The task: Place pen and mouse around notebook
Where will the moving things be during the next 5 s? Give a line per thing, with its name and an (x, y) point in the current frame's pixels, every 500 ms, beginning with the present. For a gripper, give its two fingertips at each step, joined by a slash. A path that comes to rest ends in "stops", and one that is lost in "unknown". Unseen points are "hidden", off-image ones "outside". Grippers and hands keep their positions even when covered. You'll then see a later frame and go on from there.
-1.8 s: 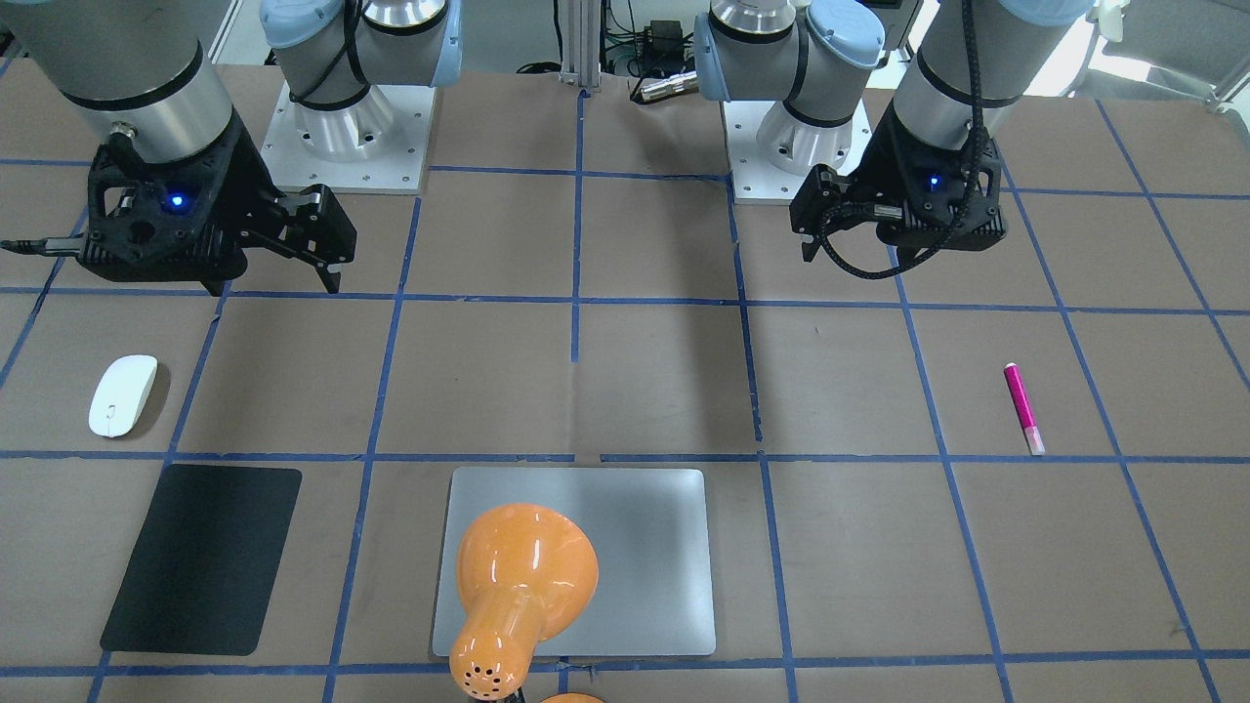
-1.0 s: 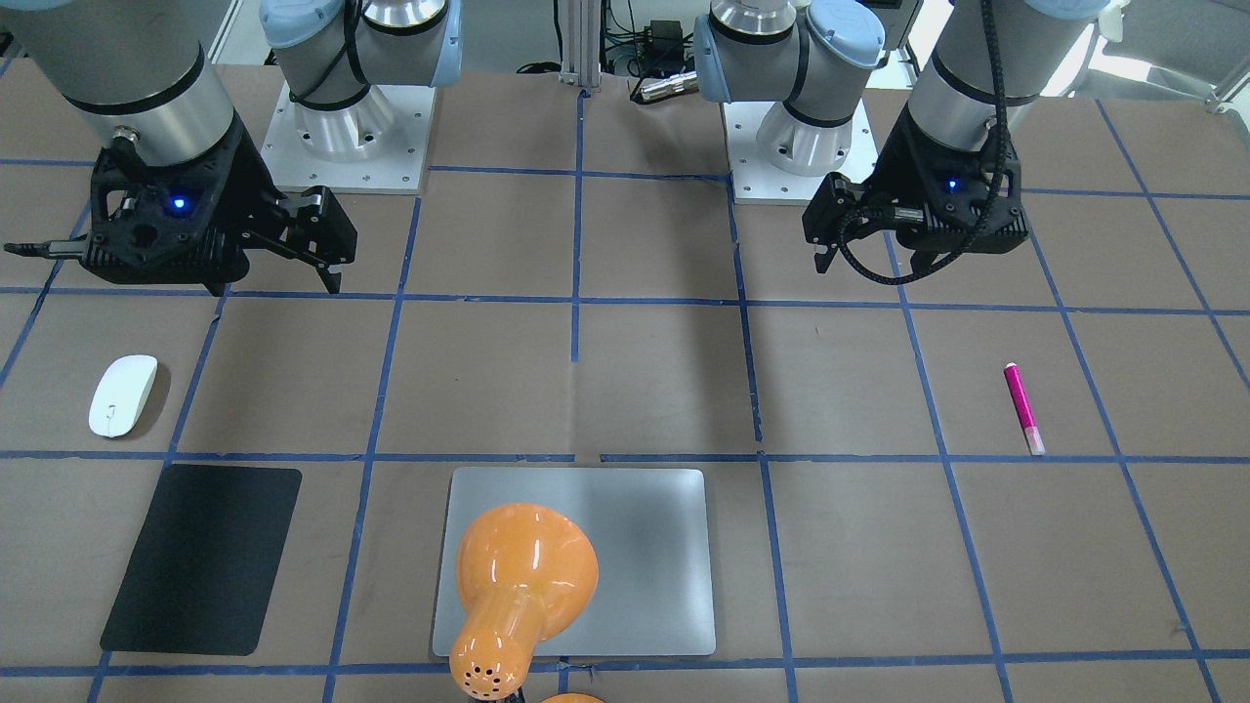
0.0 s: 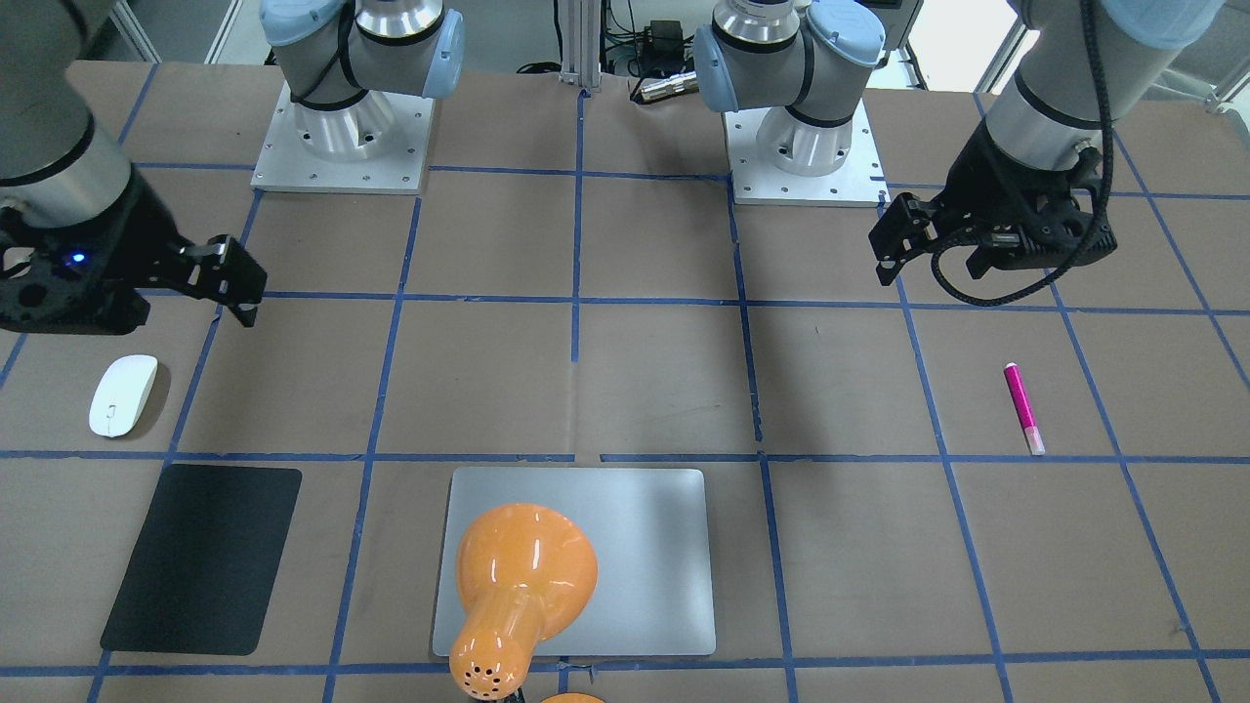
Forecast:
white computer mouse: (123, 394) (123, 394) (123, 394) (123, 395) (114, 402) (106, 410) (111, 432) (148, 488) (185, 544) (201, 568) (201, 568)
robot's left gripper: (966, 274)/(884, 280) (1021, 283)/(944, 292) (1083, 314)/(1011, 318) (1104, 352)/(1035, 349) (1076, 373)/(1011, 369) (1065, 391)/(1003, 387) (1044, 396)/(1002, 393) (1034, 398)/(1001, 396) (1021, 398)/(1010, 398) (1039, 400)/(1029, 401) (1055, 422)/(1045, 425)
robot's right gripper: (245, 317)/(146, 316) (131, 372)/(48, 366) (139, 416)/(63, 412) (141, 409)/(70, 405) (160, 399)/(92, 395) (150, 401)/(105, 399) (128, 444)/(77, 443) (183, 559)/(128, 559) (225, 570)/(175, 569) (235, 567)/(162, 566) (255, 528)/(167, 529)

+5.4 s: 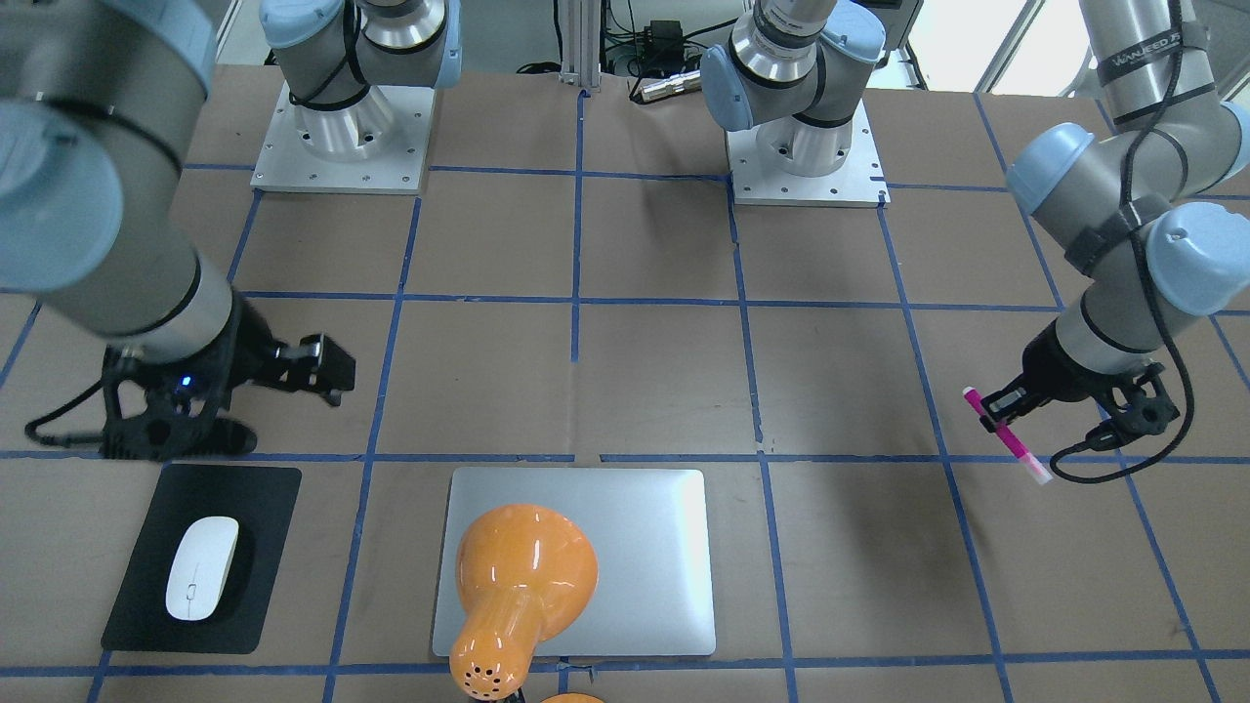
pink pen: (1006, 434) (887, 421) (769, 408) (673, 398) (637, 396) (600, 394) (575, 394) (577, 400) (581, 406) (590, 411) (594, 414)
robot's left gripper: (999, 421)/(989, 426) (883, 419)/(875, 426) (744, 400)/(737, 409) (651, 389)/(646, 399) (601, 377)/(597, 387) (579, 373)/(576, 384) (561, 391)/(559, 401) (565, 397)/(564, 408) (572, 401)/(571, 412) (582, 400)/(581, 419) (580, 397)/(572, 424)
robot's right gripper: (332, 399)/(232, 403) (364, 257)/(263, 262) (346, 262)/(246, 265) (351, 273)/(247, 278) (355, 277)/(252, 281) (355, 277)/(252, 281) (350, 286)/(246, 290) stops

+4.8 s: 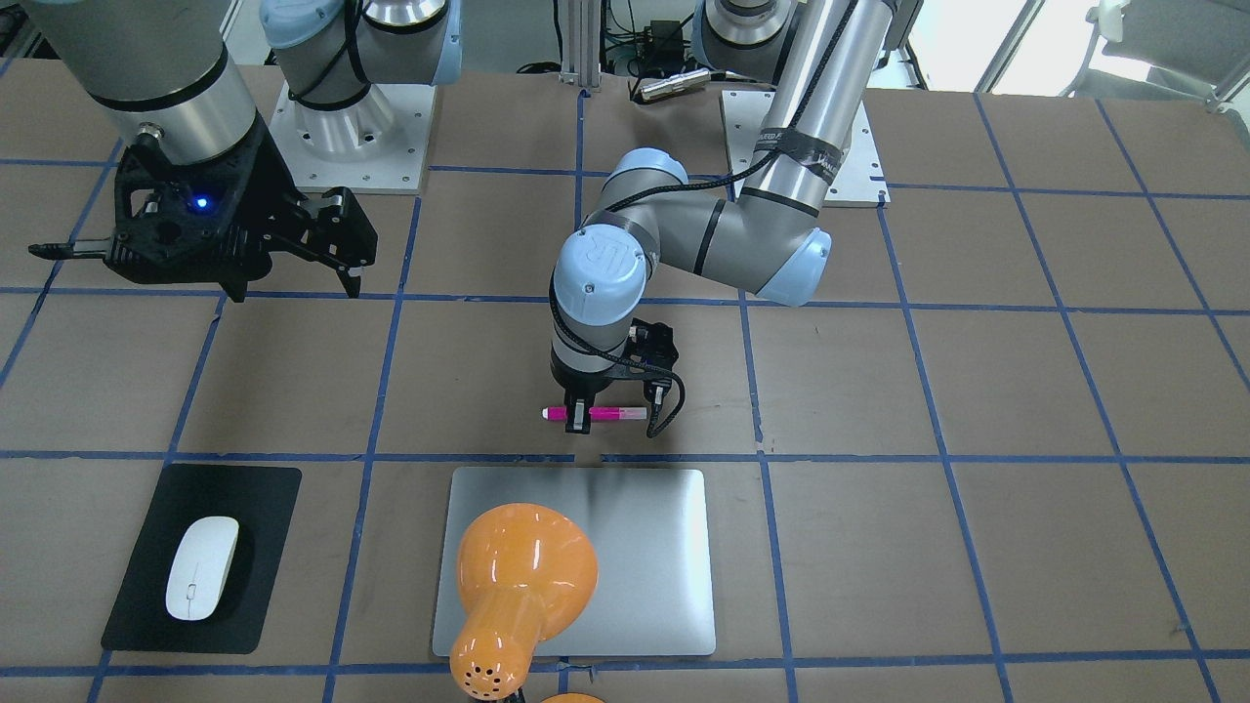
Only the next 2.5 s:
robot's left gripper: (578, 399)/(576, 418) (601, 399)/(579, 438) (722, 402)/(665, 442) (866, 380)/(792, 397) (924, 325)/(841, 330) (924, 285)/(840, 289)

